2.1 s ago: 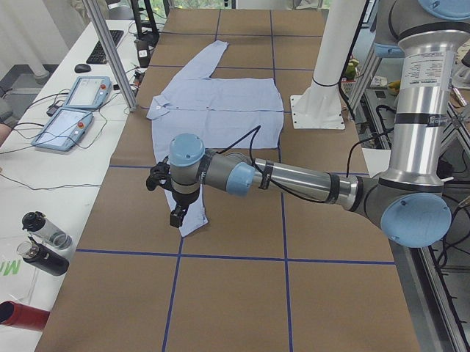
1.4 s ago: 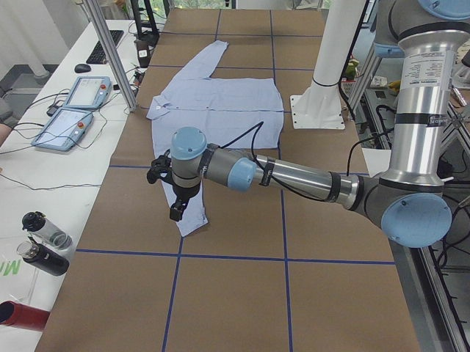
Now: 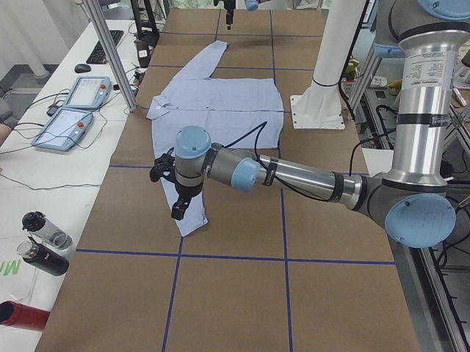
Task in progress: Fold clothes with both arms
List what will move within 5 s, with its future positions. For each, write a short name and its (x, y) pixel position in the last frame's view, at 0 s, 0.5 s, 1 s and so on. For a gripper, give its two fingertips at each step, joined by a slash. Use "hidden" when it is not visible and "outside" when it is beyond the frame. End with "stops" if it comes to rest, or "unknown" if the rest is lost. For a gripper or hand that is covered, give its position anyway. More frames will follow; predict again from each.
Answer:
robot's right gripper: (230, 30)/(232, 24) (227, 35)/(232, 30) (223, 40)/(229, 35) (224, 43)/(229, 38) (224, 44)/(230, 40) (222, 45)/(228, 41) (223, 45)/(228, 41) (224, 46)/(228, 43) (225, 46)/(226, 45) (223, 43)/(223, 43) (215, 49)/(215, 49)

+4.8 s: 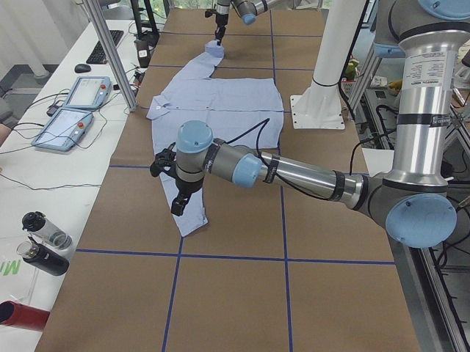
robot's right gripper: (219, 46)/(219, 45) (206, 58)/(207, 57) (201, 75)/(201, 75) (192, 91)/(192, 90) (190, 97)/(190, 97) (189, 100)/(190, 99) (184, 106)/(189, 102) (183, 98)/(192, 92) (198, 76)/(207, 71) (209, 66)/(217, 60) (211, 64)/(219, 58)

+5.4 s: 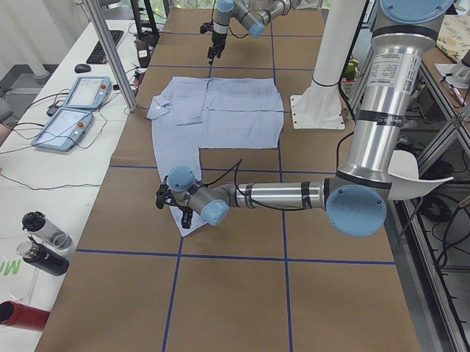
light blue shirt: (209, 125) (209, 125) (209, 125) (209, 125) (210, 122) (211, 120) (213, 118) (214, 116) (215, 114) stops
robot's left gripper: (189, 224)/(193, 203) (194, 227)/(196, 207) (196, 229)/(197, 213) (197, 228)/(198, 218) (196, 210)/(196, 210) (188, 165)/(188, 165) (192, 113)/(192, 113) (198, 81)/(198, 81) (204, 70)/(204, 70) (208, 70)/(208, 70) (207, 69)/(206, 66)
robot's right gripper: (211, 64)/(218, 58) (211, 65)/(218, 59) (211, 65)/(218, 59) (211, 65)/(218, 59) (212, 65)/(218, 59) (209, 60)/(215, 54) (207, 52)/(212, 45) stops

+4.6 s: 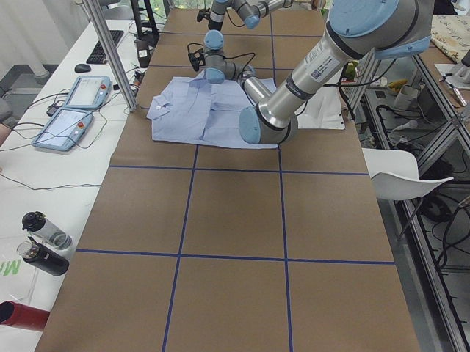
robot's left gripper: (208, 70)/(208, 70) (207, 69)/(205, 65) (210, 72)/(203, 57) (214, 80)/(209, 63) (218, 88)/(214, 71) (216, 96)/(215, 78) (212, 96)/(212, 77) (211, 94)/(211, 75) (211, 94)/(211, 75) (211, 96)/(211, 77) (211, 100)/(211, 81)
robot's right gripper: (208, 50)/(213, 42) (209, 50)/(213, 42) (212, 50)/(217, 42) (228, 65)/(234, 59) (246, 74)/(254, 68) (259, 80)/(266, 74) (265, 80)/(273, 75) stops

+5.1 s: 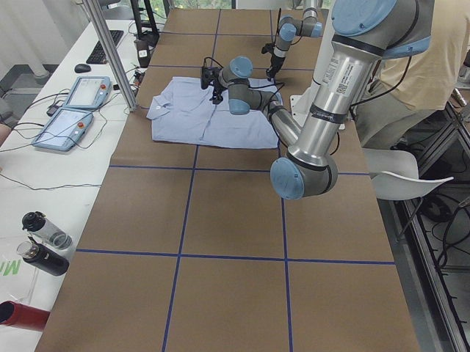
robot's left gripper: (211, 100)/(210, 81) (211, 100)/(210, 81) (223, 117)/(221, 98) (261, 131)/(257, 115) (274, 139)/(269, 124) (275, 146)/(270, 132) (276, 150)/(270, 138) (275, 151)/(271, 140) (275, 150)/(271, 143) stops

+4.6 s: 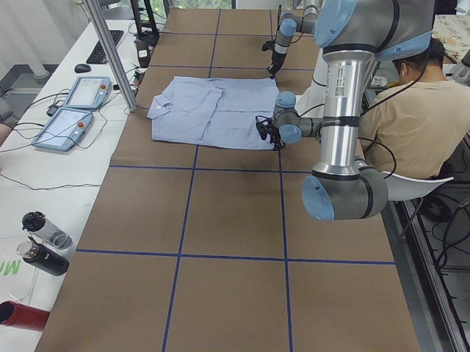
light blue shirt: (217, 113) (217, 113) (217, 113) (217, 112) (219, 111) (219, 109) (211, 110) (204, 110) (199, 111) (197, 111) (194, 111)
robot's left gripper: (275, 150)/(272, 143) (276, 152)/(274, 146) (277, 148)/(277, 148) (278, 143)/(278, 143) (283, 136)/(283, 136) (281, 126)/(281, 126) (256, 124)/(256, 124) (226, 123)/(226, 123) (209, 124)/(209, 124) (195, 128)/(195, 128) (178, 135)/(178, 135)
robot's right gripper: (272, 78)/(272, 78) (272, 78)/(272, 78) (272, 78)/(272, 78) (272, 78)/(272, 78) (272, 73)/(272, 73) (267, 67)/(267, 67) (247, 61)/(247, 61) (229, 58)/(229, 58) (212, 54)/(212, 54) (199, 59)/(199, 58) (193, 63)/(193, 63)

